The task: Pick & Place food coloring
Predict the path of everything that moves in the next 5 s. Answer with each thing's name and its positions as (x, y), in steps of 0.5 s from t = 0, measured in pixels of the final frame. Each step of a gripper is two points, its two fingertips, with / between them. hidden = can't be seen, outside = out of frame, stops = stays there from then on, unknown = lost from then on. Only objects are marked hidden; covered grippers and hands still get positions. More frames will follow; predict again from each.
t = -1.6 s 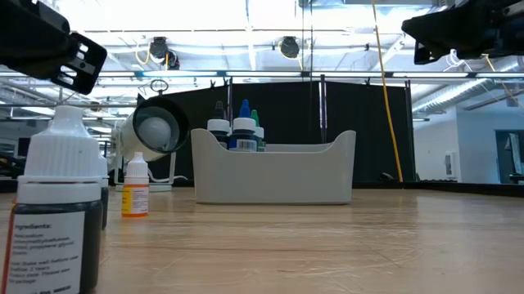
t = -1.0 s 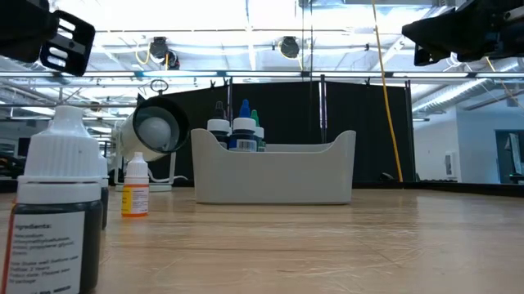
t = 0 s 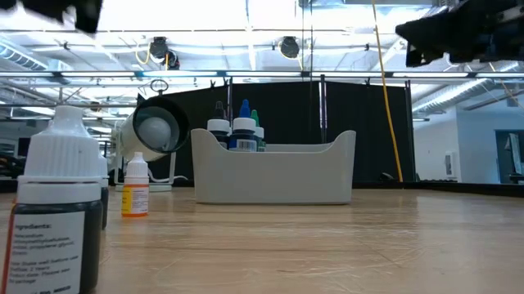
robot's left gripper: outside outside outside (129, 9)/(127, 8) (114, 51)/(113, 51) (115, 29)/(114, 28) (136, 104)/(134, 104) (151, 109)/(136, 97) (153, 159)/(131, 148) (148, 193)/(125, 190) (144, 192)/(126, 190)
robot's right gripper: (401, 27)/(401, 27) outside (431, 36)/(431, 36) (431, 33)/(431, 33) (415, 69)/(415, 69) (420, 15)/(420, 15) (390, 48)/(390, 48) (390, 39)/(390, 39) (389, 43)/(389, 43) stops

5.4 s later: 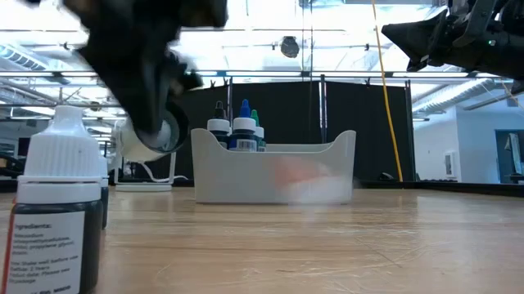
robot's left gripper: (153, 143)/(152, 143) (207, 31)/(205, 29) (74, 96)/(55, 91) outside (39, 73)/(11, 72) (49, 171)/(28, 179) (27, 183)/(3, 192) (24, 172)/outside (15, 168)/outside outside (0, 166)/outside
robot's right gripper: (389, 43)/(389, 43) (387, 55)/(387, 55) (383, 78)/(383, 78) (391, 52)/(391, 52) (388, 57)/(388, 57) (480, 74)/(480, 74) outside outside outside stops

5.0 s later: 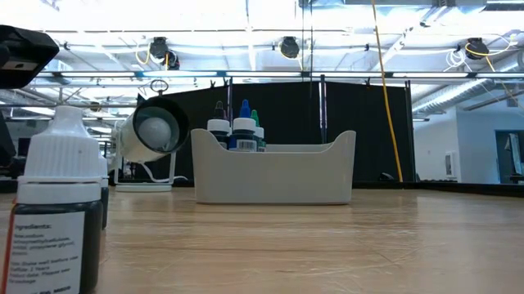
orange food coloring bottle: hidden hidden hidden hidden hidden hidden hidden (323, 61) (311, 93) (300, 117) (294, 127)
robot's left gripper: (0, 166)/outside outside outside outside outside outside outside (12, 151)/outside (32, 139)/(10, 145) (36, 136)/(14, 141) (35, 136)/(14, 142)
robot's right gripper: outside outside outside outside outside outside outside (381, 44)/(379, 48) (288, 70)/(289, 71) (304, 107)/(305, 108) (300, 128)/(302, 128)

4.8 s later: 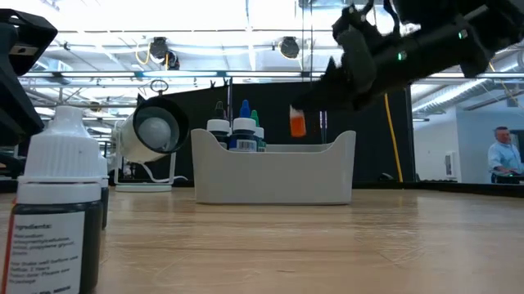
orange food coloring bottle: (296, 120) (291, 138) (282, 144) (282, 144) hidden hidden hidden hidden hidden hidden hidden
robot's left gripper: (36, 136)/(15, 142) (35, 137)/(14, 142) (34, 137)/(13, 143) (35, 137)/(13, 143) (34, 137)/(13, 143) (33, 138)/(12, 144) (51, 133)/(33, 138) (111, 54)/(90, 52) outside outside outside
robot's right gripper: (294, 112)/(296, 113) (289, 131)/(291, 131) (282, 138)/(285, 138) (282, 139)/(285, 140) (283, 141)/(286, 141) (280, 137)/(286, 138) (302, 59)/(304, 59) (359, 29)/(359, 29) (420, 33)/(420, 33) (461, 34)/(461, 34) (451, 36)/(451, 36)

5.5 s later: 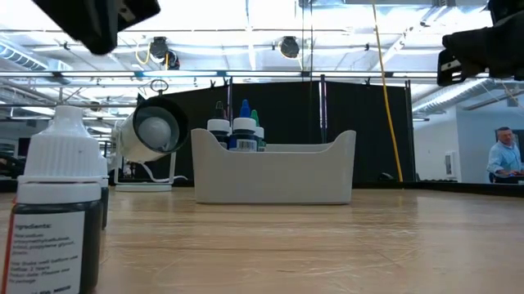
dark food coloring bottle with white cap: (92, 188) (92, 188) (92, 188) (92, 188) (92, 188) (92, 188) (92, 188) (103, 151) (121, 88) (140, 26) (200, 24)
robot's left gripper: (110, 51)/(93, 38) (126, 120)/(113, 113) (116, 143)/(50, 121) (129, 149)/(63, 132) (129, 170)/(59, 162) (122, 186)/(50, 186) (119, 186)/(64, 186) (109, 186)/(89, 186) (97, 162)/(78, 159) (155, 23)/(146, 13) (197, 29)/(192, 19)
robot's right gripper: (455, 42)/(455, 42) (453, 48)/(453, 48) (452, 52)/(452, 52) (452, 52)/(452, 52) (446, 57)/(446, 57) stops

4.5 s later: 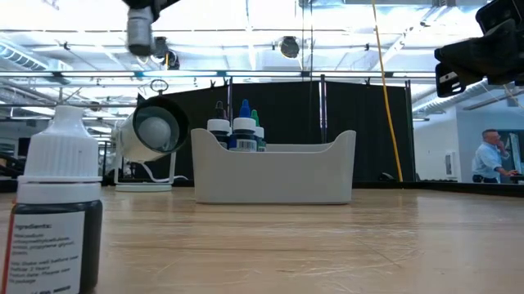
dark food coloring bottle with white cap: (140, 26) (200, 24) (282, 52) hidden hidden hidden hidden hidden hidden hidden hidden
robot's left gripper: (155, 23)/(146, 13) (197, 29)/(192, 19) (294, 59)/(293, 54) (331, 113)/(332, 113) (331, 128)/(330, 128) (325, 151)/(324, 153) (328, 150)/(327, 152) (326, 167)/(325, 169) (318, 172)/(318, 174) (311, 135)/(311, 137) (228, 32)/(225, 20)
robot's right gripper: (446, 57)/(446, 57) (446, 57)/(446, 57) (445, 57)/(445, 57) (445, 53)/(445, 53) (445, 50)/(445, 50) (445, 48)/(445, 48) stops

